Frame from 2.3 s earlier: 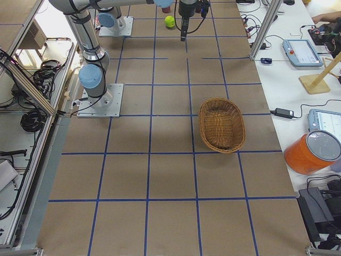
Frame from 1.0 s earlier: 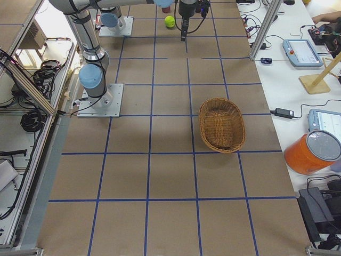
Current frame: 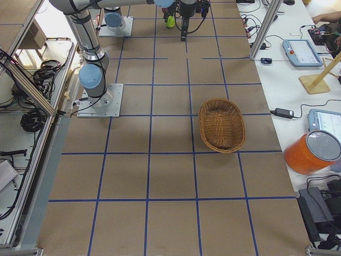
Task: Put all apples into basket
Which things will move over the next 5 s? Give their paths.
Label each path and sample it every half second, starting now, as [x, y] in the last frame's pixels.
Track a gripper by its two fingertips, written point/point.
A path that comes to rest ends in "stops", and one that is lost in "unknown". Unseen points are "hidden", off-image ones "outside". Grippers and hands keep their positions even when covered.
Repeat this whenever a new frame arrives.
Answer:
green apple: [169, 21] [174, 22] [178, 23] [182, 40] [185, 52] stops
robot's left gripper: [172, 16]/[166, 22] [173, 20]/[168, 25] [177, 21]/[176, 27] [182, 37]/[183, 42] [184, 52]/[187, 57] [185, 45]/[189, 51] [186, 18]/[191, 24] [180, 0]/[182, 6] outside/[175, 0] outside/[170, 3] [169, 2]/[167, 7]
robot's right gripper: [184, 30]/[183, 41] [184, 30]/[183, 41] [184, 30]/[183, 41] [184, 31]/[183, 42] [189, 39]/[188, 50] [196, 45]/[195, 56] [200, 45]/[199, 56] [199, 44]/[197, 53] [195, 45]/[194, 54] [190, 47]/[189, 56] [187, 50]/[185, 58]

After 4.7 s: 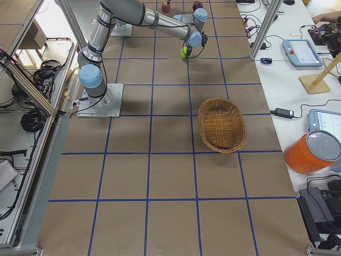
green apple: [186, 52] [188, 50] [200, 66] [215, 85] [221, 116] [227, 128] [232, 132] [232, 131] stops
red-yellow apple: [166, 7] [166, 7] [168, 7] [171, 6] [179, 18] [183, 34] [185, 51] stops
robot's left gripper: outside/[168, 5] [168, 4]/[167, 9] [168, 6]/[167, 11] [172, 6]/[171, 10] [181, 16]/[183, 20] [186, 36]/[189, 40] [186, 49]/[190, 54] [187, 48]/[192, 53] [193, 28]/[198, 33] [199, 7]/[200, 13] outside/[199, 4]
robot's right gripper: [188, 49]/[186, 58] [188, 49]/[187, 57] [205, 49]/[203, 58] [218, 80]/[218, 89] [223, 115]/[226, 126] [223, 129]/[226, 140] [223, 125]/[228, 137] [221, 88]/[225, 100] [212, 62]/[214, 74] [200, 45]/[200, 55] [192, 43]/[191, 51]

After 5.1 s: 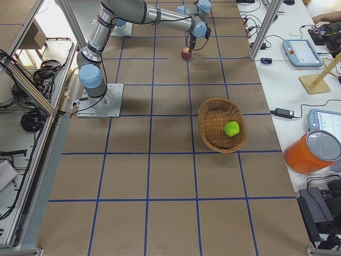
red-yellow apple: [186, 53] [187, 53] [189, 52] [201, 57] [213, 78] [217, 103] [216, 120] [216, 133] stops
dark red apple: [197, 7] [197, 7] [197, 7] hidden hidden [190, 36] [188, 46] [185, 53] stops
robot's left gripper: outside/[199, 4] [200, 3]/[196, 8] [198, 7]/[194, 12] [197, 8]/[195, 12] [194, 20]/[195, 25] [186, 43]/[187, 49] [184, 53]/[185, 59] [183, 41]/[185, 47] [177, 12]/[179, 18] outside/[174, 1] outside
robot's right gripper: [191, 44]/[190, 52] [185, 49]/[184, 57] [187, 49]/[186, 56] [201, 47]/[200, 55] [213, 73]/[213, 82] [219, 107]/[221, 118] [218, 124]/[220, 135] [216, 119]/[219, 133] [212, 75]/[216, 88] [201, 47]/[203, 57] [191, 45]/[192, 55]

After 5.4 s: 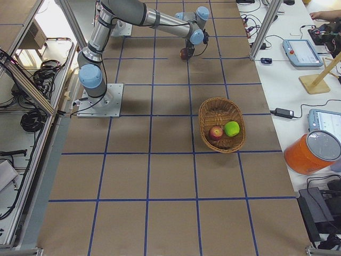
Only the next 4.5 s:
dark red apple: [185, 53] [192, 64] [198, 75] [206, 87] [217, 110] [220, 112] [222, 115] stops
robot's right gripper: [187, 48]/[188, 57] [189, 51]/[189, 58] [200, 56]/[199, 63] [208, 87]/[208, 95] [218, 107]/[219, 116] [221, 105]/[222, 117] [210, 72]/[211, 84] [186, 42]/[186, 52] [176, 38]/[174, 48] [175, 38]/[173, 49]

